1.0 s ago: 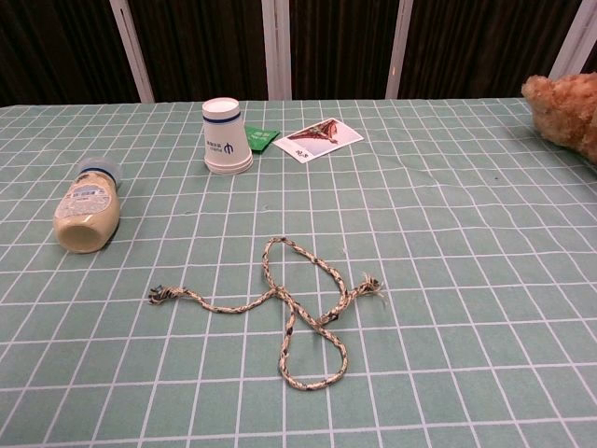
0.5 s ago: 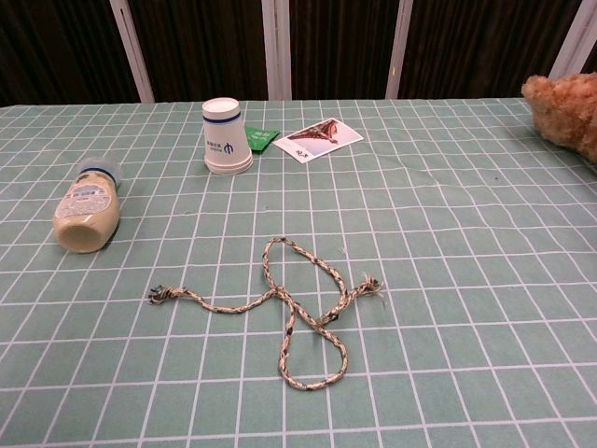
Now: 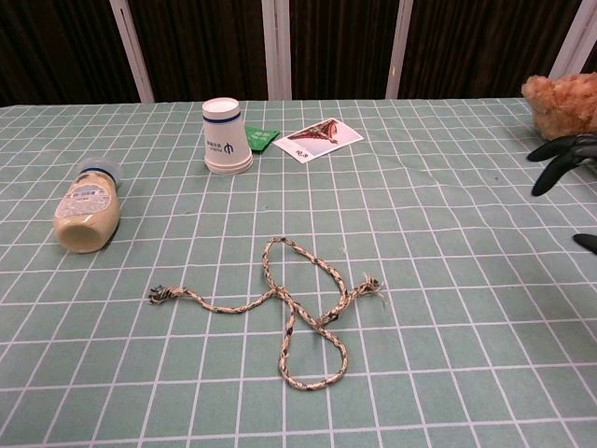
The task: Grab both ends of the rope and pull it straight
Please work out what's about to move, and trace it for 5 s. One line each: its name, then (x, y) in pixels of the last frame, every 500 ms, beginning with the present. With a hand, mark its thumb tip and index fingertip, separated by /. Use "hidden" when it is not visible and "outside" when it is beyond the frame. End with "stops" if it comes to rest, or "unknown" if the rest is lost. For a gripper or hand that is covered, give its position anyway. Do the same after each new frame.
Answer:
right robot hand: (575, 238)/(534, 193) (412, 296)/(398, 275) (368, 303)/(359, 286) (338, 295)/(331, 277) (349, 293)/(342, 278) (350, 300)/(344, 287) (349, 301)/(346, 290) (346, 304)/(345, 295) (345, 301)/(346, 294) (362, 281)/(364, 275) (389, 260)/(391, 254)

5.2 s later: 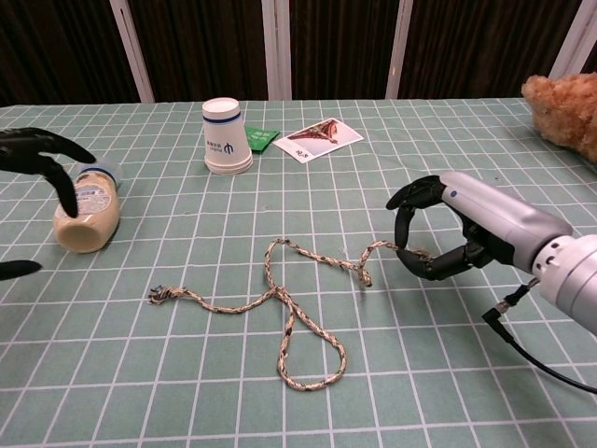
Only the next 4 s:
braided beige rope: (298, 298) (301, 296) (304, 295) (305, 295) (307, 292) (293, 262) (288, 225) (299, 218) (303, 244)
left robot hand: (39, 267)/(74, 216) (162, 294)/(179, 264) (201, 305)/(209, 286) (213, 311)/(216, 301) (208, 300)/(208, 294) (112, 227)/(111, 219) (25, 187)/(24, 179) (0, 220)/(0, 211) (0, 239)/(0, 231)
right robot hand: (399, 252)/(401, 245) (419, 242)/(421, 235) (426, 241)/(428, 234) (430, 240)/(432, 234) (437, 236)/(439, 231) (521, 201)/(523, 194) (582, 175)/(585, 168) outside outside

